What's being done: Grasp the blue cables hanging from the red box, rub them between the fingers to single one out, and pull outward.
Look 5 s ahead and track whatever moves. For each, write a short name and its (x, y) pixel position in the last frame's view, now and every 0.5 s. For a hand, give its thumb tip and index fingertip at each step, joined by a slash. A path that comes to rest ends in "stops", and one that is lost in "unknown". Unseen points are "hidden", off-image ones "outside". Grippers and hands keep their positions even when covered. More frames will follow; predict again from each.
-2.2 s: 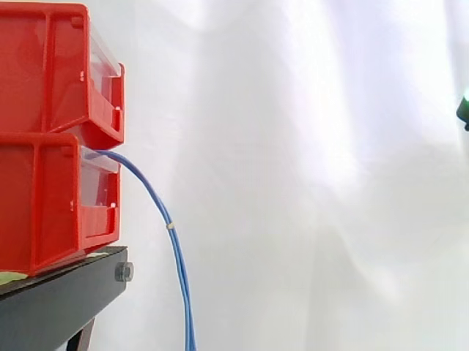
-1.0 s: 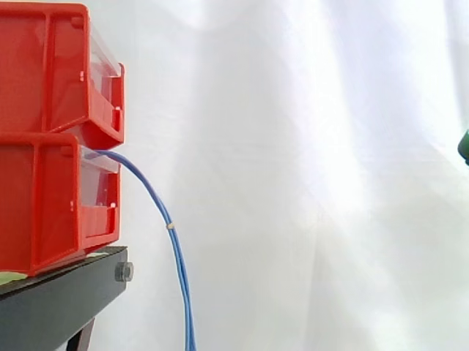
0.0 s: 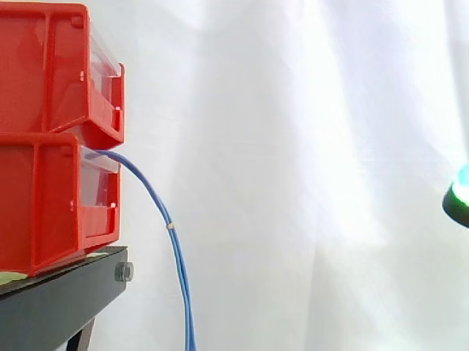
five-fingered robot hand: (468, 121)/(458, 186) (468, 147)/(412, 221) (457, 148)/(375, 221) (412, 180)/(319, 255) (341, 217)/(242, 295) (300, 230)/(201, 310) (260, 267)/(163, 347) (236, 256)/(149, 335) (245, 288)/(182, 349) (255, 271)/(192, 334) (264, 221)/(200, 290)

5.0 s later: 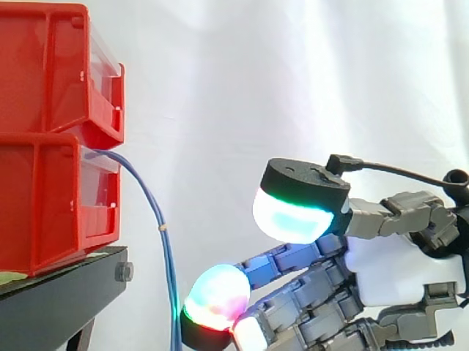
blue cable: (163, 229) (165, 229) (158, 232) (150, 236) (150, 236) (151, 236) (153, 235) (165, 230) (182, 225) (192, 224) (205, 221)
blue cable: (162, 230) (163, 229) (156, 233) (147, 236) (147, 237) (148, 237) (150, 236) (163, 231) (180, 225) (191, 225) (203, 222)
blue cable: (163, 230) (165, 230) (159, 233) (152, 236) (151, 237) (152, 237) (154, 236) (165, 231) (183, 226) (196, 229) (207, 224)
small yellow rubber band: (162, 227) (163, 226) (156, 227) (147, 226) (147, 226) (148, 227) (150, 227) (159, 219) (171, 209) (180, 208) (187, 203)
five-fingered robot hand: (264, 221)/(200, 290) (243, 215)/(164, 282) (228, 234)/(130, 299) (224, 266)/(111, 329) (223, 284)/(110, 340) (222, 299)/(113, 348) (222, 306)/(116, 350) (223, 295)/(114, 346) (224, 261)/(113, 321) (231, 246)/(128, 314) (232, 213)/(134, 281)

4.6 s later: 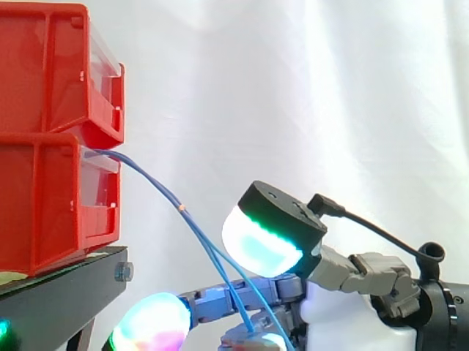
blue cable: (193, 224) (207, 220) (216, 214) (225, 213) (235, 217) (246, 213) (252, 201) (251, 190) (250, 179) (258, 184) (265, 181)
blue cable: (192, 225) (206, 222) (214, 215) (224, 214) (234, 217) (244, 214) (251, 202) (249, 191) (249, 180) (256, 184) (264, 183)
blue cable: (199, 230) (210, 222) (217, 215) (226, 215) (236, 218) (246, 214) (253, 203) (252, 191) (251, 180) (259, 185) (266, 184)
small yellow rubber band: (181, 208) (188, 202) (196, 196) (202, 195) (207, 196) (212, 190) (216, 177) (217, 165) (216, 153) hidden hidden
five-fingered robot hand: (232, 246)/(132, 315) (232, 205)/(135, 272) (236, 188)/(153, 255) (236, 180)/(168, 241) (232, 179)/(182, 230) (231, 168)/(193, 213) (230, 155)/(200, 193) (225, 152)/(207, 175) (222, 148)/(208, 159) (227, 156)/(213, 162) (234, 156)/(218, 160)

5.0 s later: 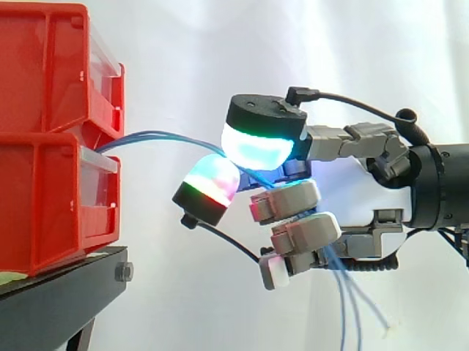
blue cable: (265, 181) (252, 178) (246, 177) (246, 180) (252, 181) (246, 170) (246, 170) (256, 170) stops
blue cable: (264, 183) (251, 179) (245, 178) (245, 181) (251, 183) (245, 171) (245, 171) (255, 171) stops
blue cable: (266, 184) (253, 181) (248, 183) (249, 186) (254, 186) (248, 178) (248, 178) (258, 173) stops
small yellow rubber band: hidden hidden hidden hidden (239, 165) hidden hidden (243, 154) (247, 155) hidden hidden
five-fingered robot hand: (234, 156)/(218, 160) (234, 158)/(216, 159) (235, 161)/(216, 158) (239, 167)/(216, 158) (244, 163)/(218, 155) (240, 163)/(223, 154) (240, 162)/(223, 153) (241, 141)/(226, 151) (240, 143)/(229, 151) (241, 145)/(229, 151) (245, 146)/(228, 150)

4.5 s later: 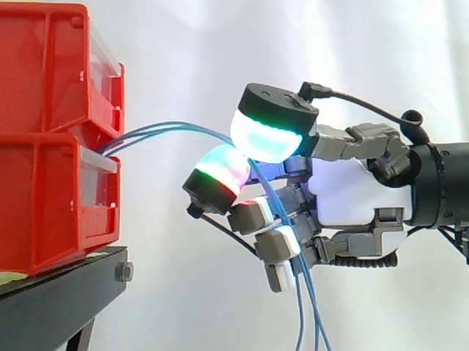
blue cable: (255, 168) (256, 169) (257, 169) (259, 170) (259, 170) (256, 170) (254, 174) (251, 178) (256, 184) (262, 178) (263, 177)
blue cable: (257, 170) (258, 172) (259, 173) (260, 175) (249, 199) (249, 201) (209, 216) (159, 234) (130, 241) (122, 241) (128, 241)
small yellow rubber band: hidden hidden hidden (254, 163) (255, 163) (254, 168) (255, 176) (256, 185) (261, 188) (265, 178) (266, 176)
five-fingered robot hand: (241, 145)/(229, 151) (245, 146)/(228, 150) (249, 146)/(227, 149) (253, 147)/(226, 148) (245, 141)/(228, 149) (241, 145)/(228, 150) (243, 154)/(227, 150) (246, 165)/(226, 151) (251, 170)/(226, 151) (254, 148)/(227, 143) (251, 140)/(228, 142)

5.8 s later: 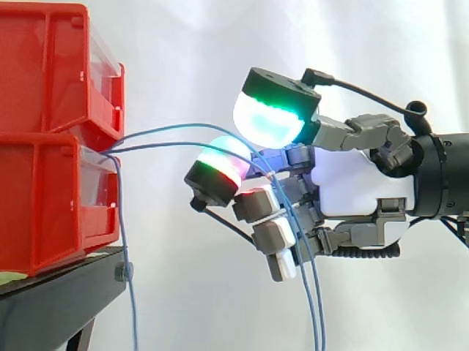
blue cable: (266, 164) (265, 162) (262, 162) (261, 166) (249, 186) (246, 207) (262, 206) (282, 194) (295, 186) (300, 183) (301, 182)
blue cable: (267, 175) (267, 175) (263, 179) (259, 183) (243, 203) (190, 225) (163, 233) (167, 236) (165, 234) (167, 235) (169, 235)
small yellow rubber band: (270, 175) (273, 177) (271, 184) (270, 191) (273, 226) (285, 256) (310, 258) (336, 252) (347, 244) (352, 240) (353, 241)
five-fingered robot hand: (244, 130)/(232, 142) (242, 134)/(234, 141) (242, 136)/(234, 142) (244, 141)/(235, 146) (250, 182)/(242, 184) (262, 218)/(254, 219) (285, 223)/(277, 221) (308, 213)/(299, 212) (314, 196)/(306, 200) (316, 191)/(311, 196) (318, 190)/(311, 196)

